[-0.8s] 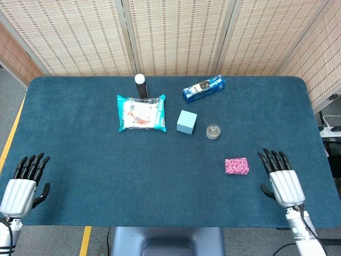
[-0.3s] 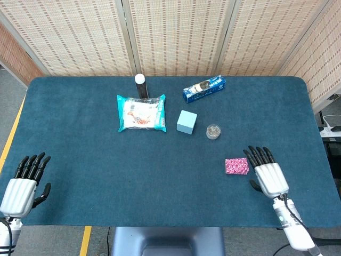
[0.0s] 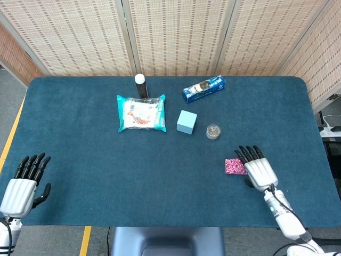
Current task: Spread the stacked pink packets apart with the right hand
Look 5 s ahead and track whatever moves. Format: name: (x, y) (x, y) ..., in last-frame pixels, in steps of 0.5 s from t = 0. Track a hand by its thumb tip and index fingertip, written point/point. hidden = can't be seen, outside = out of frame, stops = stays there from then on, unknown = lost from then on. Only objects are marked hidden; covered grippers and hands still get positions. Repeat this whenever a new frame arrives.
pink patterned packet: (237, 166) (237, 166) (237, 166) (237, 166) (236, 167) (236, 166) (235, 165) (234, 164) (210, 173) (203, 175) (203, 175)
right robot hand: (246, 179)/(235, 150) (240, 178)/(230, 152) (238, 177)/(231, 155) (238, 177)/(232, 155) (238, 176)/(231, 155) (237, 175)/(231, 155) (235, 174)/(230, 154) (234, 174)/(229, 153) (213, 181)/(203, 163) (207, 184)/(193, 161) (230, 179)/(218, 152)

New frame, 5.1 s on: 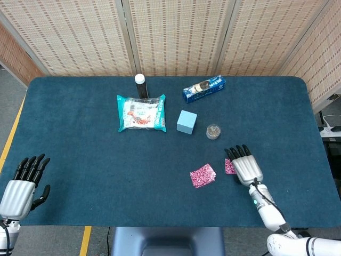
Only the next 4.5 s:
pink patterned packet: (236, 166) (236, 166) (236, 166) (236, 167) (237, 167) (236, 167) (234, 170) (232, 185) (230, 194) (230, 193)
right robot hand: (236, 178)/(225, 149) (239, 178)/(231, 153) (236, 176)/(229, 155) (235, 177)/(229, 157) (234, 177)/(229, 157) (234, 177)/(229, 155) (232, 179)/(225, 158) (230, 194)/(219, 171) (234, 201)/(221, 174) (241, 198)/(230, 168)

